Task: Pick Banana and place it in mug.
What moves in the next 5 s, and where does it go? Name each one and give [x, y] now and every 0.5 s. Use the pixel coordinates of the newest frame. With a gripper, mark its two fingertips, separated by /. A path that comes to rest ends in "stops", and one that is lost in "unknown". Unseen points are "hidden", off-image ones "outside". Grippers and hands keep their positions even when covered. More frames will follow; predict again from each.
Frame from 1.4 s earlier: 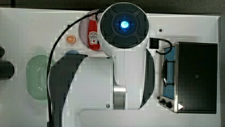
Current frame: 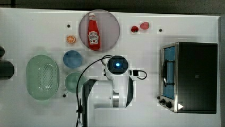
peeled yellow banana: hidden hidden hidden hidden hidden [111, 61] [83, 71] [63, 77] hidden hidden hidden
gripper: [122, 86]/[111, 75] [123, 82]/[111, 74] [124, 78]/[116, 73] [120, 77]/[114, 74] [126, 77]/[119, 73] [109, 73]/[102, 68] [75, 89]/[68, 84] [63, 85]/[58, 80] [76, 87]/[68, 79] [79, 89]/[68, 77] [89, 90]/[78, 75]

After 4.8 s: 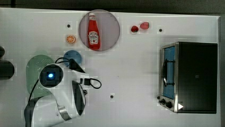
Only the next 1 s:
gripper: [83, 90]/[73, 77] [105, 78]/[93, 58] [148, 89]/[137, 67]

